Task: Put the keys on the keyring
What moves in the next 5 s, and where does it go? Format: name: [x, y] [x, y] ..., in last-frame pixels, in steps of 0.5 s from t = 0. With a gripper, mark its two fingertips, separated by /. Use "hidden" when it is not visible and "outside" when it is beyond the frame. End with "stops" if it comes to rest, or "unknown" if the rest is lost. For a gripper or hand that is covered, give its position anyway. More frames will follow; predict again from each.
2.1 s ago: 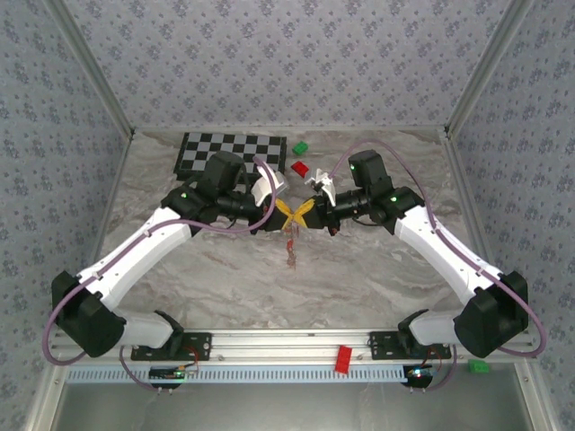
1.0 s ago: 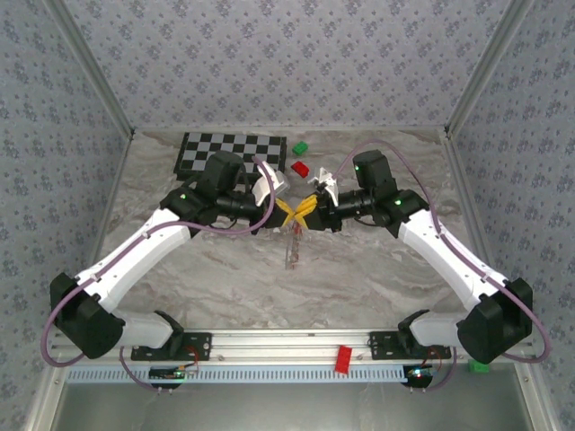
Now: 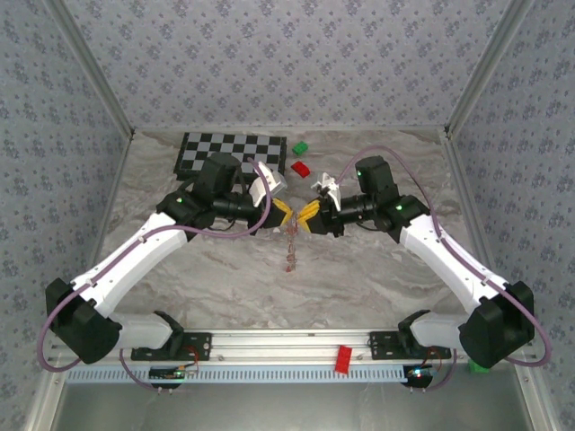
robot's right gripper: [299, 222]/[299, 218] [299, 219]/[299, 219] [297, 222]/[297, 222] [300, 225]/[301, 218] [300, 215]/[302, 207] [295, 210]/[296, 202] [293, 214]/[295, 205] [291, 217]/[291, 214] [291, 216]/[291, 216] [293, 219]/[293, 219] [293, 225]/[293, 225]

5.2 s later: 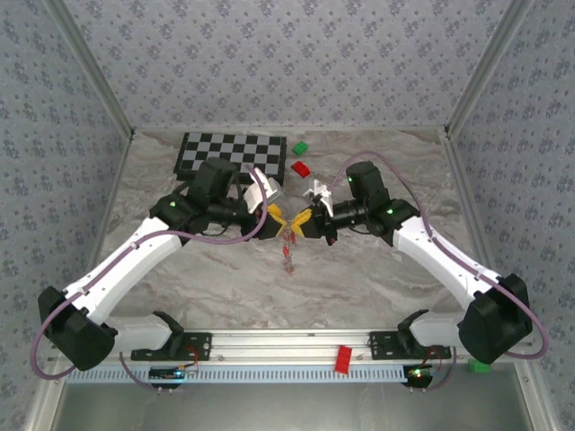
metal keyring with red keys: [288, 250] [289, 251] [288, 251] [289, 246] [294, 231] [299, 219] stops
robot's left gripper: [280, 215]/[285, 224] [284, 219]/[287, 227] [287, 227]/[287, 227] [287, 220]/[287, 220] [292, 203]/[292, 203] [298, 186]/[298, 186] [299, 181]/[299, 181] [294, 180]/[294, 180] [296, 184]/[296, 184] stops
robot's right gripper: [292, 227]/[292, 227] [291, 231]/[291, 231] [290, 232]/[290, 232] [299, 227]/[301, 220] [311, 219]/[316, 211] [306, 217]/[312, 208] [291, 217]/[297, 209] [307, 206]/[316, 196] [315, 193]/[322, 185] [311, 185]/[315, 178] [308, 186]/[310, 181]

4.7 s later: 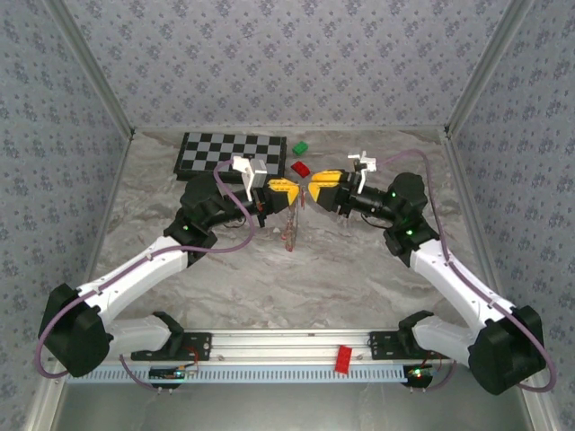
metal keyring with red keys: [294, 220] [298, 219] [305, 222] [297, 220] [294, 218] [301, 219] [299, 216] [295, 212] [291, 207] [291, 217] [298, 220]
robot's right gripper: [310, 185]/[313, 179] [307, 188]/[310, 180] [306, 190]/[309, 182] [307, 193]/[311, 182] [300, 205]/[307, 193] [300, 202]/[303, 198] [299, 209]/[299, 208] [297, 219]/[303, 209] [315, 208]/[323, 198] [313, 190]/[319, 182] [303, 190]/[307, 182]

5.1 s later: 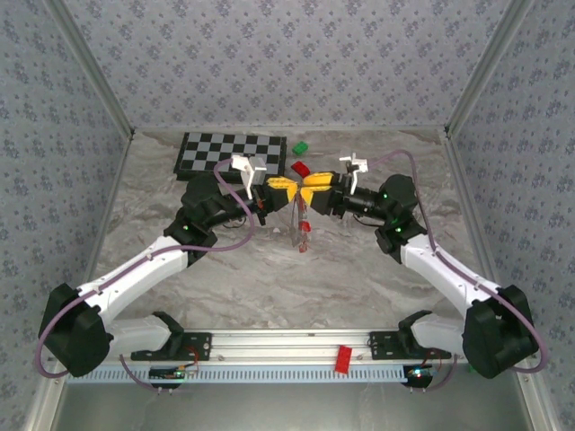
metal keyring with red keys: [300, 221] [300, 220] [295, 217] [296, 221] [298, 231] [302, 241] stops
robot's left gripper: [295, 184]/[295, 184] [295, 184]/[295, 184] [294, 183]/[294, 183] [294, 183]/[295, 185] [291, 180]/[296, 188] [292, 189]/[297, 197] [296, 196]/[300, 203] [296, 197]/[300, 204] [299, 202]/[302, 211] [303, 208]/[303, 208] [303, 208]/[303, 208]
robot's right gripper: [302, 190]/[305, 182] [298, 189]/[300, 181] [297, 187]/[298, 187] [299, 189]/[299, 189] [304, 200]/[304, 200] [306, 211]/[306, 211] [306, 212]/[306, 212] stops

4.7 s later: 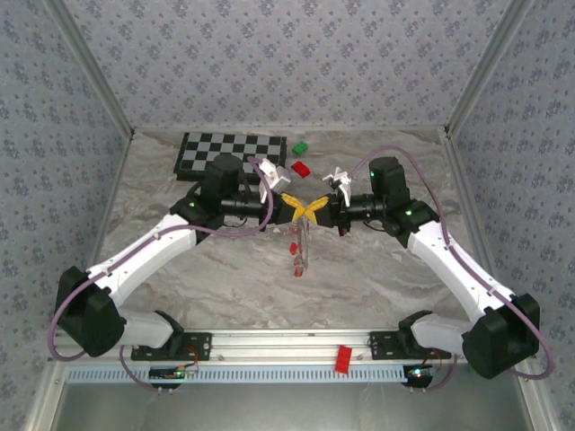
metal keyring with red keys: [300, 245] [300, 238] [300, 233] [301, 233] [302, 233] [295, 235] [296, 235] [294, 238] stops
robot's left gripper: [303, 209]/[303, 209] [301, 206]/[301, 206] [300, 198]/[300, 198] [301, 199]/[301, 199] [301, 199]/[301, 199] [301, 200]/[301, 200] [299, 203]/[300, 205] [299, 201]/[301, 207] stops
robot's right gripper: [306, 213]/[306, 213] [310, 216]/[313, 208] [310, 205]/[313, 197] [307, 204]/[309, 195] [306, 207]/[306, 200] [303, 207]/[303, 207] [304, 211]/[304, 211] [303, 215]/[303, 215] stops

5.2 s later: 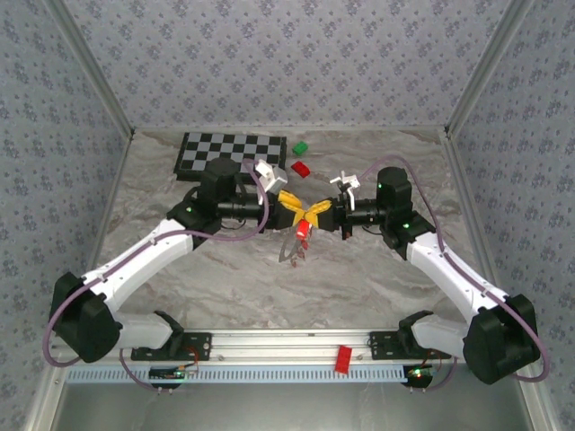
metal keyring with red keys: [296, 241] [296, 241] [296, 242] [305, 233] [302, 232] [303, 229] [302, 231] [300, 231] [298, 229] [294, 230] [300, 232]
robot's left gripper: [301, 205]/[304, 212] [302, 208]/[304, 214] [303, 212]/[303, 213] [300, 203]/[300, 203] [300, 198]/[300, 198] stops
robot's right gripper: [306, 216]/[306, 216] [306, 216]/[306, 216] [306, 217]/[306, 217] [317, 209]/[320, 201] [312, 199]/[315, 193] [308, 200]/[309, 195] [314, 196]/[315, 191] [310, 204]/[309, 199] [307, 205]/[307, 205] [304, 208]/[304, 208] [311, 206]/[312, 201]

